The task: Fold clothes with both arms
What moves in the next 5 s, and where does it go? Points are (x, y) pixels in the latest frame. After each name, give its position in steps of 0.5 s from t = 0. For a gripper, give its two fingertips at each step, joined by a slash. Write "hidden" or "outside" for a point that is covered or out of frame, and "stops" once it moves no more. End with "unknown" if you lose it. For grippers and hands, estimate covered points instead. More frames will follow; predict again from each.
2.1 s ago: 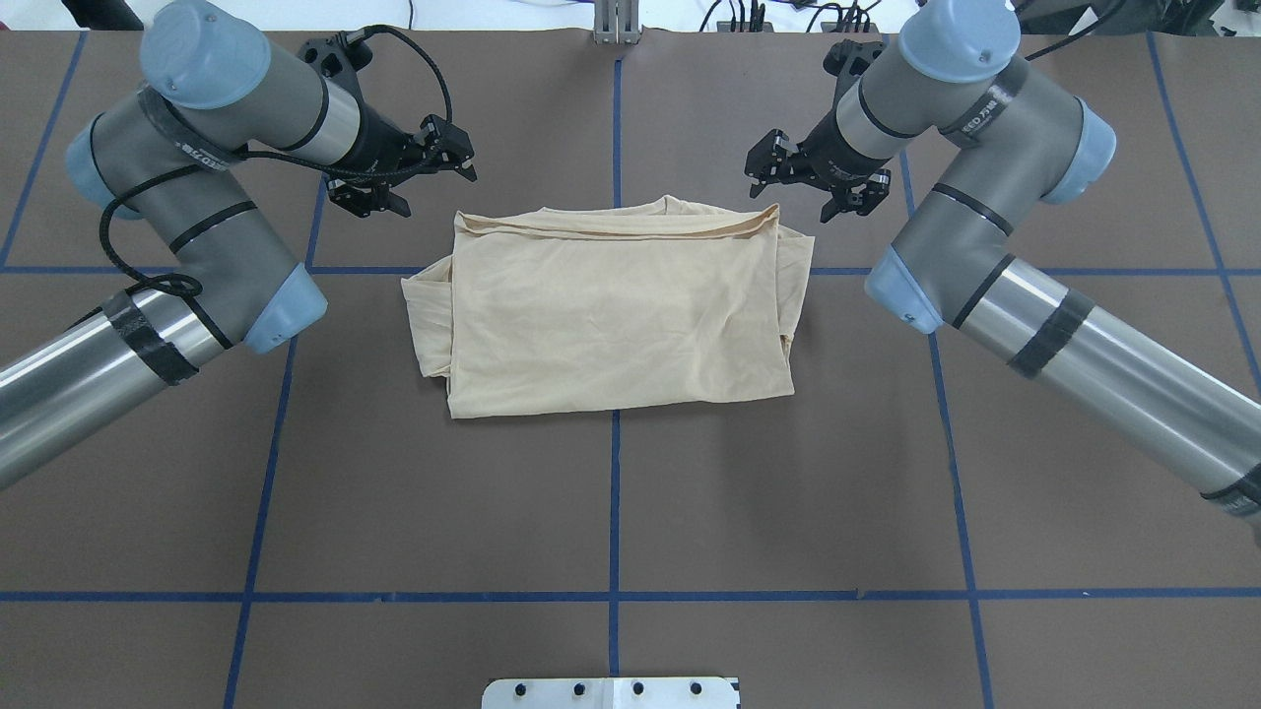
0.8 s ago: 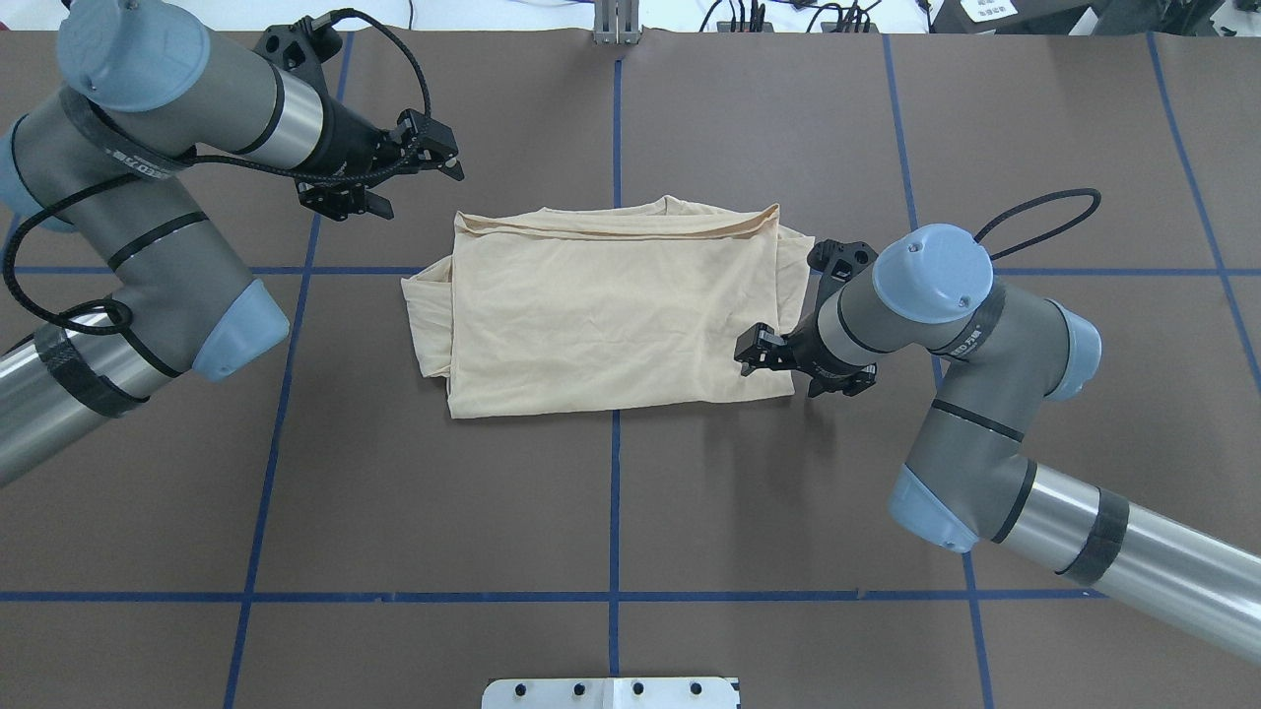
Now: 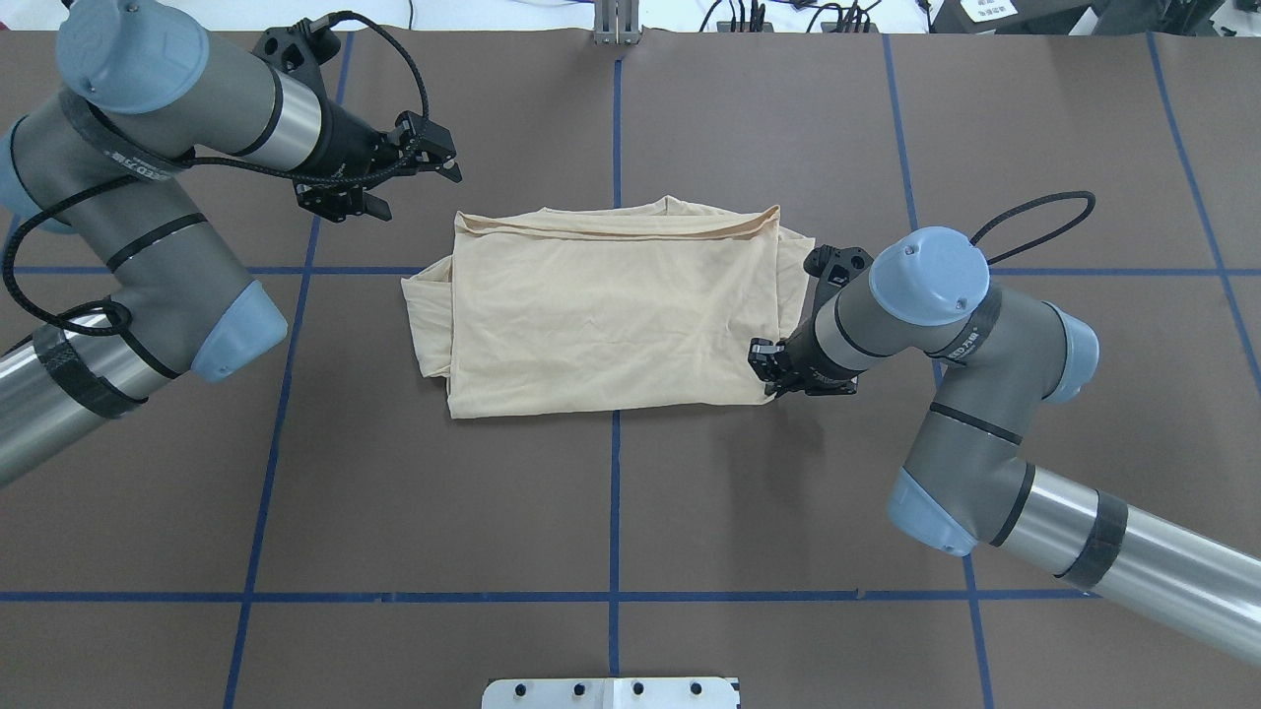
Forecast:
cream T-shirt: (611, 309) (620, 334) (650, 425) (704, 509) (726, 541) stops
robot's left gripper: (392, 211)/(456, 176) (389, 210)/(454, 176) (386, 212)/(452, 177) (382, 218)/(448, 183) (379, 222)/(445, 187) (421, 314)/(489, 276) (491, 499)/(559, 453) (494, 593)/(560, 551) (491, 601)/(549, 565) (504, 596)/(547, 570) (513, 591)/(548, 569)
robot's right gripper: (771, 388)/(774, 389) (771, 427)/(775, 427) (780, 589)/(783, 590) outside outside (779, 565)/(845, 591) (767, 398)/(845, 432) (768, 362)/(845, 394) stops

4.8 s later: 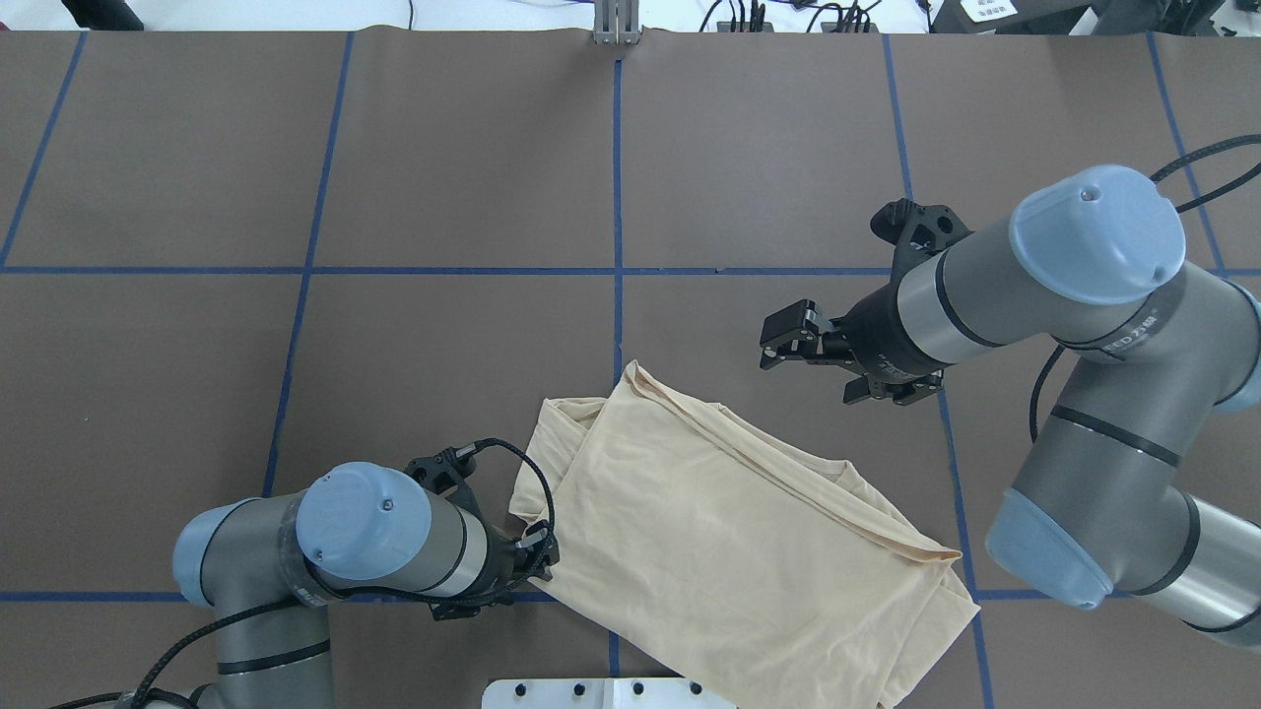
cream T-shirt: (733, 546) (733, 546) (733, 546) (733, 546) (734, 540) (720, 520) (691, 486) (666, 450) (638, 408) (620, 384) (612, 373)
robot's left gripper: (510, 593)/(546, 571) (514, 588)/(548, 566) (515, 586)/(548, 565) (521, 575)/(540, 563) (532, 531)/(532, 530) (523, 454)/(523, 453) (524, 353)/(525, 353) (547, 292)/(547, 292) (552, 235)/(552, 235) (517, 207)/(517, 207) (466, 206)/(499, 180)
robot's right gripper: (767, 362)/(843, 393) (771, 367)/(846, 398) (773, 370)/(849, 401) (774, 371)/(849, 401) (775, 369)/(851, 400) (777, 368)/(852, 399) (780, 368)/(855, 399) (786, 366)/(861, 398) (793, 363)/(868, 395) (794, 360)/(869, 392) (777, 372)/(852, 401)

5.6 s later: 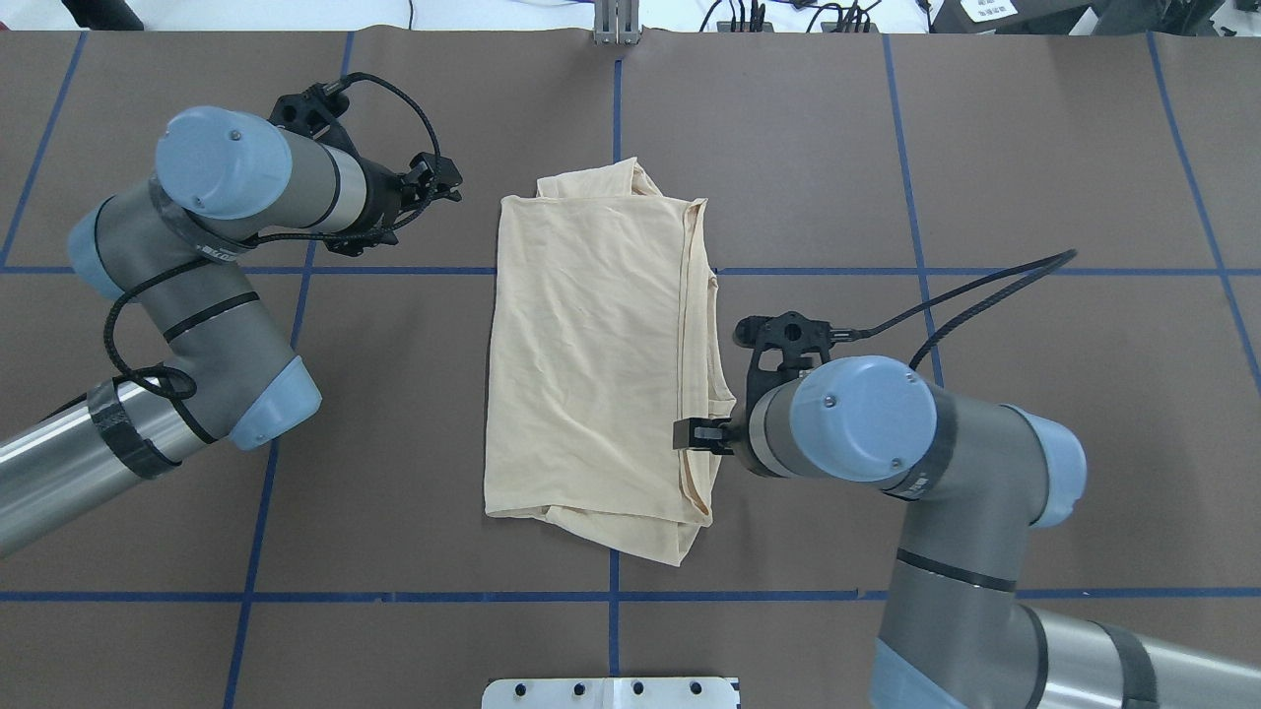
robot's right gripper: (697, 439)/(775, 443) (673, 462)/(747, 456) (684, 474)/(757, 464) (690, 478)/(763, 468) (720, 468)/(793, 457) (746, 469)/(821, 455) (694, 444)/(768, 427) (682, 456)/(753, 437) (685, 464)/(756, 445) (688, 474)/(759, 455) (697, 472)/(768, 454)

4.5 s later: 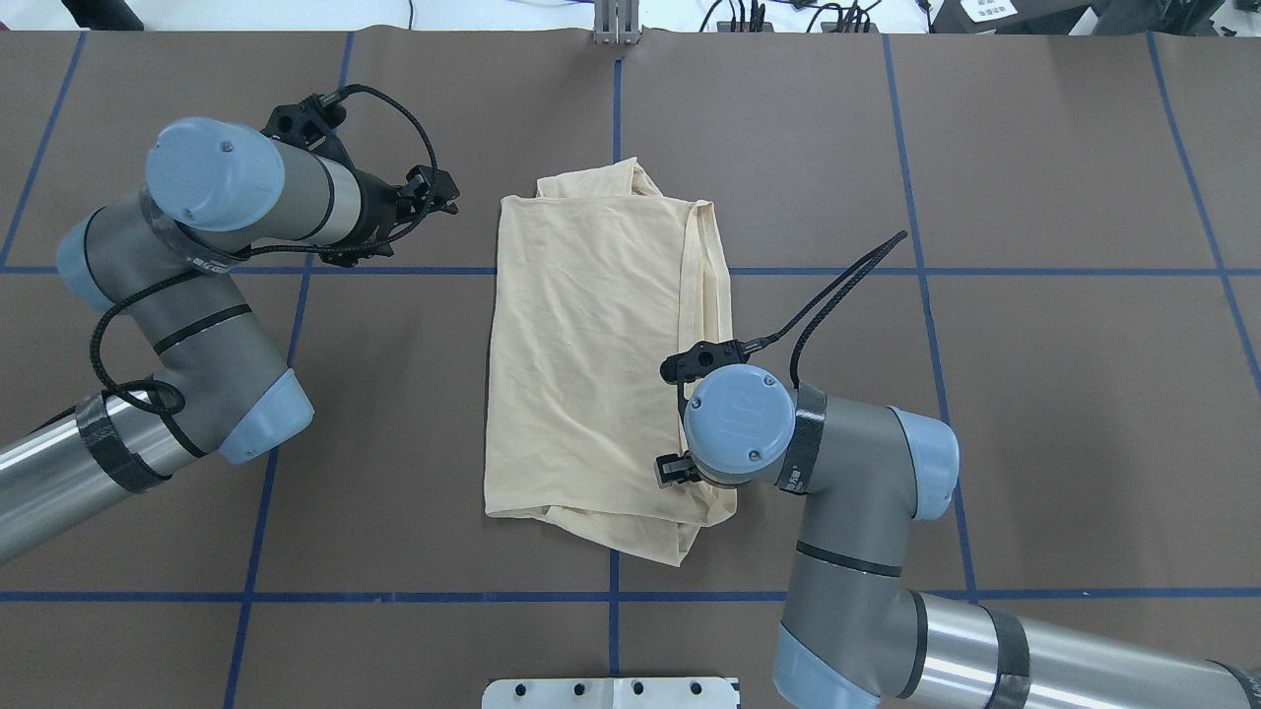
robot's left gripper: (392, 245)/(451, 208) (393, 245)/(453, 207) (397, 242)/(456, 204) (396, 243)/(455, 205) (393, 245)/(452, 208) (393, 246)/(452, 208) (395, 244)/(454, 207) (395, 244)/(455, 206) (395, 244)/(454, 206) (396, 243)/(456, 205) (419, 281)/(478, 242)
robot's right gripper: (688, 473)/(759, 454) (696, 473)/(767, 454) (726, 468)/(796, 450) (745, 459)/(817, 441) (704, 384)/(777, 366) (670, 350)/(736, 333) (679, 353)/(745, 337) (698, 350)/(764, 336) (722, 339)/(787, 326) (759, 330)/(826, 316) (748, 327)/(820, 316)

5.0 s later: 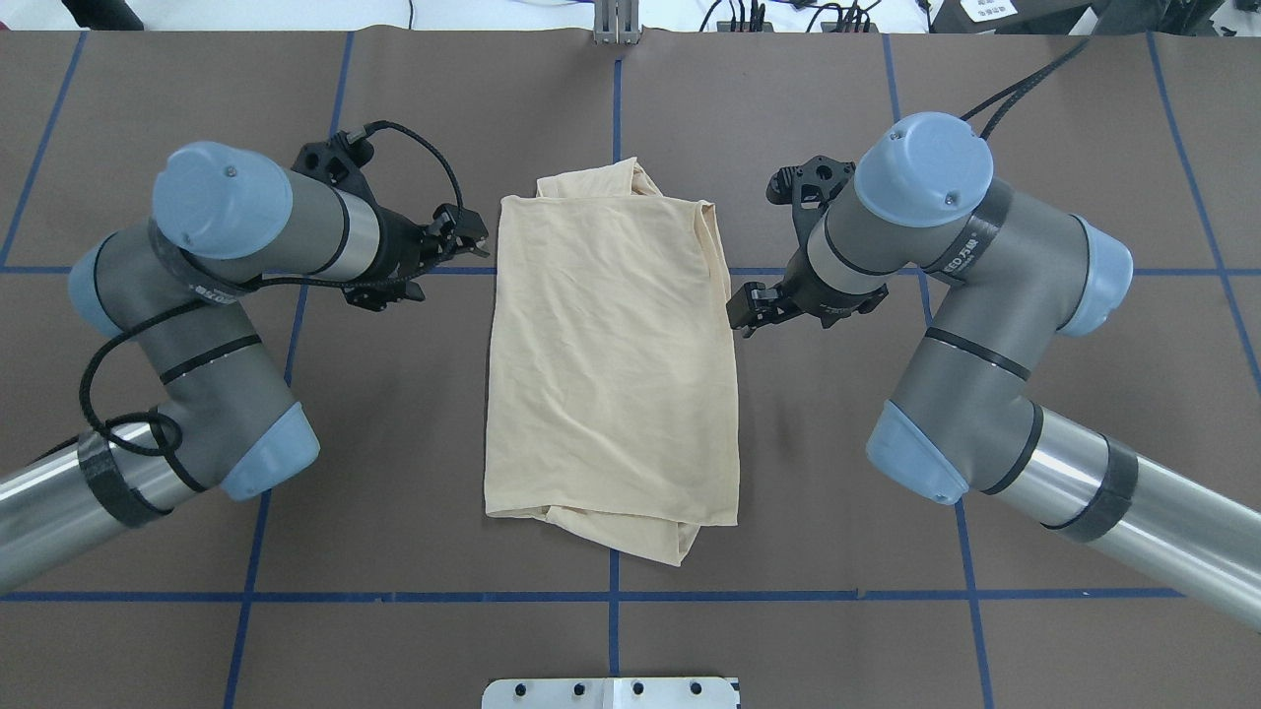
robot's left gripper: (423, 290)/(483, 252) (477, 425)/(535, 381) (483, 510)/(538, 465) (480, 523)/(535, 480) (486, 520)/(532, 485) (511, 508)/(528, 495) (523, 500)/(523, 500) stops
robot's right gripper: (747, 329)/(820, 319) (748, 339)/(826, 345) (734, 363)/(813, 371) (731, 370)/(809, 377) (732, 371)/(810, 377) (734, 371)/(812, 377) (734, 374)/(812, 380) (715, 404)/(794, 414) (681, 472)/(759, 487) (657, 511)/(728, 546) (639, 498)/(704, 539)

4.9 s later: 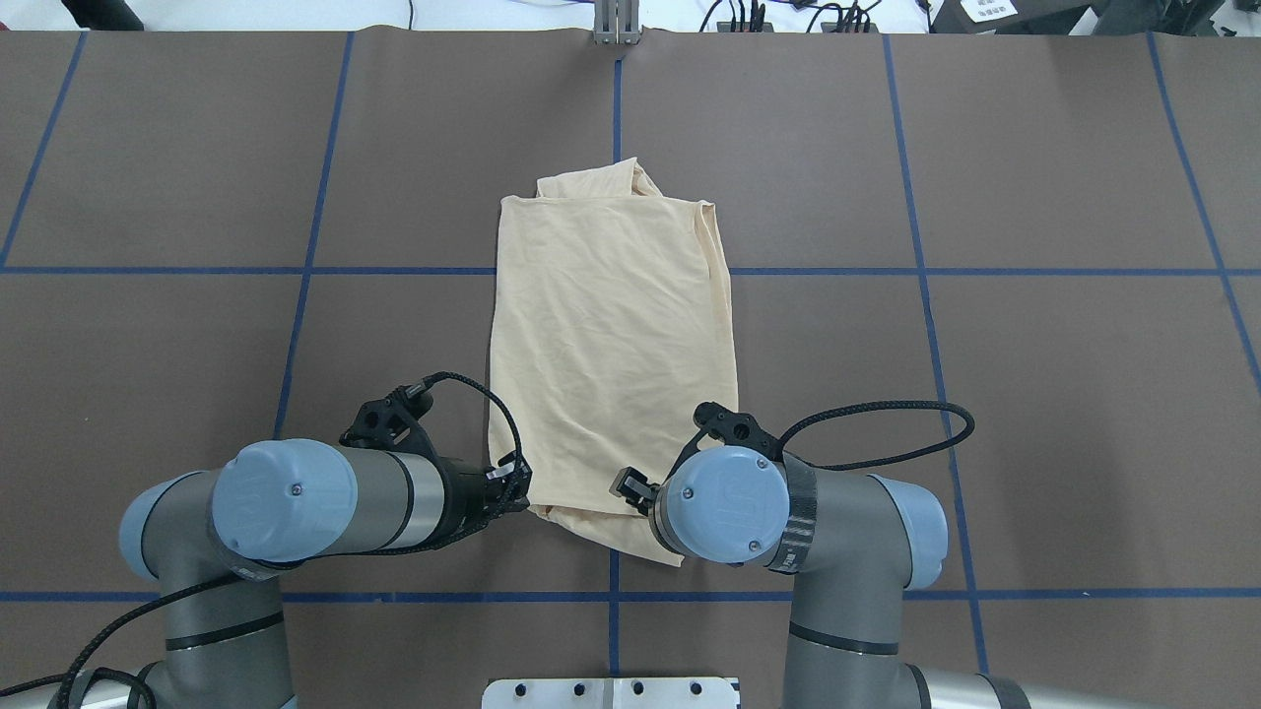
cream T-shirt: (611, 362) (611, 362) (611, 362) (611, 362) (611, 362) (611, 362) (611, 361) (614, 363) (626, 411) (630, 420) (633, 393)
robot's left gripper: (522, 498)/(522, 498) (521, 499)/(521, 499) (521, 501)/(522, 501) (522, 503)/(522, 502) (521, 501)/(521, 501) (521, 501)/(521, 501) (520, 501)/(521, 500) (523, 502)/(523, 501) (532, 547)/(532, 547) (550, 603)/(550, 603) (555, 509)/(556, 509)
robot's right gripper: (640, 500)/(706, 540) (645, 493)/(706, 539) (650, 484)/(709, 532) (653, 482)/(712, 530) (655, 487)/(706, 530) (663, 497)/(693, 522) (673, 501)/(676, 503) (677, 501)/(679, 504) (685, 561)/(688, 564) (688, 572)/(691, 574) (704, 475)/(707, 477)

